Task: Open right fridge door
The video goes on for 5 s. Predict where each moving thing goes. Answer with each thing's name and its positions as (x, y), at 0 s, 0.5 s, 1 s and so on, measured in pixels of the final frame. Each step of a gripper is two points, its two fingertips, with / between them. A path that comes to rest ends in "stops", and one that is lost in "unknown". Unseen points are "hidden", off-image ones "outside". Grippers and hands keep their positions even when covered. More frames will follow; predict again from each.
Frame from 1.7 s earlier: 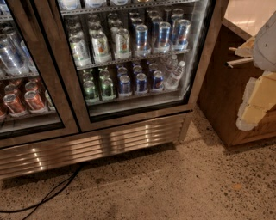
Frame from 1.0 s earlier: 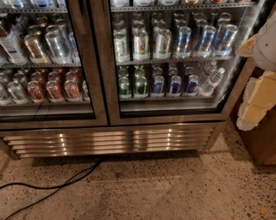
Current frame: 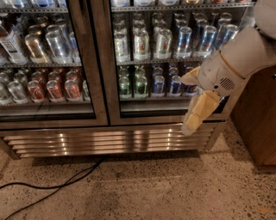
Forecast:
steel-framed glass fridge door: (177, 58) (177, 58) (177, 58) (177, 58) (177, 58) (177, 58) (177, 58) (177, 58) (188, 62) (201, 67) (205, 73)
robot gripper: (181, 80)/(185, 133) (174, 78)/(181, 131) (171, 78)/(180, 130) (171, 74)/(185, 129) (176, 63)/(196, 123) (178, 55)/(197, 118) (170, 53)/(181, 114) (162, 51)/(165, 109) (160, 35)/(157, 95) (161, 20)/(156, 83) (161, 20)/(156, 83)

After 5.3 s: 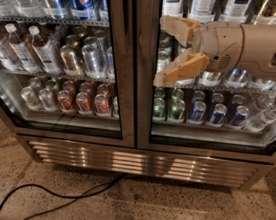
steel-framed glass fridge door: (208, 78) (218, 87) (221, 89) (221, 88) (220, 88) (216, 84) (215, 80) (197, 75) (149, 70) (134, 72) (120, 74)
robot gripper: (162, 21)/(156, 83) (167, 21)/(158, 82) (168, 21)/(157, 72) (167, 21)/(154, 57) (166, 21)/(151, 42) (160, 23)/(151, 41) (157, 26)/(151, 41) (155, 31)/(150, 44) (147, 47)/(147, 52) (144, 52)/(144, 56) (141, 57)/(141, 61)

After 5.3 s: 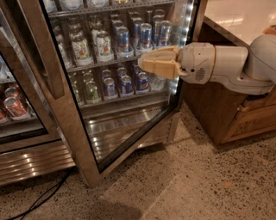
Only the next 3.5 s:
steel-framed glass fridge door: (110, 75) (109, 75) (109, 76) (109, 77) (169, 92) (217, 88) (233, 86) (234, 86)
robot gripper: (139, 60)/(139, 64) (127, 77)/(127, 81) (114, 94)/(114, 97) (96, 114)/(96, 117) (103, 156)/(102, 160) (103, 153)/(102, 157) (105, 140)/(105, 144) (107, 127)/(107, 131)

